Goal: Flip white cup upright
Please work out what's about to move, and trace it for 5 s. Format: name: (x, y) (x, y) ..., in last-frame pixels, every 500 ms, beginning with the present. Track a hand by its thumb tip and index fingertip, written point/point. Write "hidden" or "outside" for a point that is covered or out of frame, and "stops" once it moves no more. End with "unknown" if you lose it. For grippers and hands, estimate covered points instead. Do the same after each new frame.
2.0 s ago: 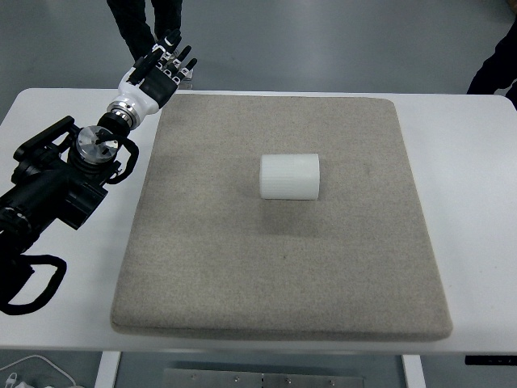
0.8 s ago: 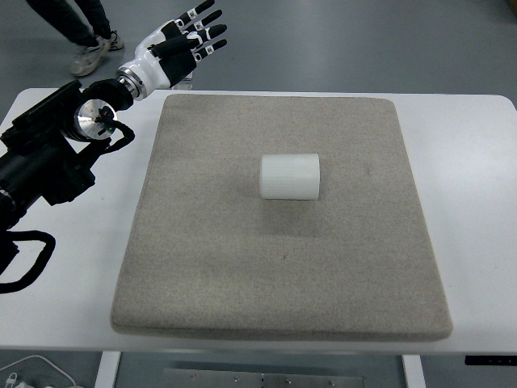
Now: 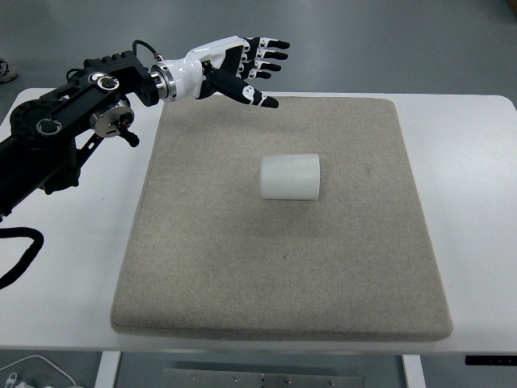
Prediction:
white cup: (289, 176) (289, 176) (289, 176) (289, 176) (289, 176) (289, 177) (286, 179) (288, 171) (293, 140) (288, 92) (272, 52)
black and white robot hand: (277, 104)/(289, 45) (284, 152)/(309, 97) (291, 167)/(321, 115) (295, 180)/(328, 132) (298, 193)/(330, 147) (297, 199)/(330, 156) (295, 202)/(326, 165) (299, 194)/(326, 158) (307, 159)/(330, 119) (301, 102)/(316, 60) (282, 52)/(289, 10)

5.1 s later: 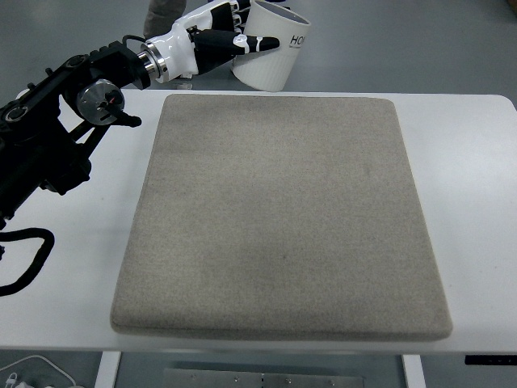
white cup: (270, 45) (225, 36) (197, 56) (197, 85) (204, 108) (210, 131) (212, 140) (211, 141) (210, 141) (207, 142) (208, 146)
black and white robot hand: (279, 43)/(284, 1) (228, 33)/(221, 0) (201, 57)/(194, 15) (203, 89)/(199, 40) (210, 113)/(207, 66) (218, 136)/(216, 92) (220, 145)/(218, 102) (221, 146)/(217, 101) (221, 143)/(215, 92) (219, 138)/(213, 84) (215, 125)/(210, 69)

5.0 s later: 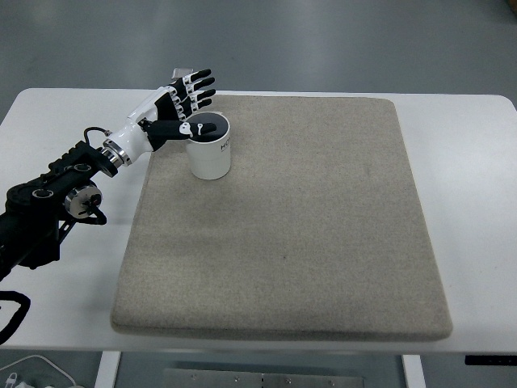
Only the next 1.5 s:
black and white robot hand: (216, 127)/(210, 71) (208, 84)/(198, 26) (201, 55)/(184, 11) (195, 29)/(170, 4)

